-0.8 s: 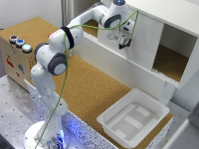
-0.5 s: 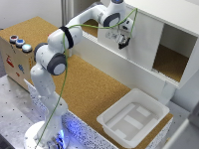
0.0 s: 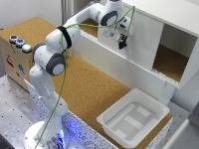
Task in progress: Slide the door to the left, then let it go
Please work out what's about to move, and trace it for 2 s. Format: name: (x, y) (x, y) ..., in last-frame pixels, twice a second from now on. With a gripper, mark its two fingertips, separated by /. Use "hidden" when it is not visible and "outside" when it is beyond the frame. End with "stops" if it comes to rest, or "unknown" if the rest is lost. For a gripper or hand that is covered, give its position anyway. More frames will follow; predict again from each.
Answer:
white sliding cabinet door: (128, 32) (128, 32) (127, 32) (125, 31) (117, 26)
robot gripper: (122, 44)/(125, 43) (123, 44)/(126, 43) (123, 44)/(125, 43) (120, 43)/(124, 42) (113, 38)/(119, 36)

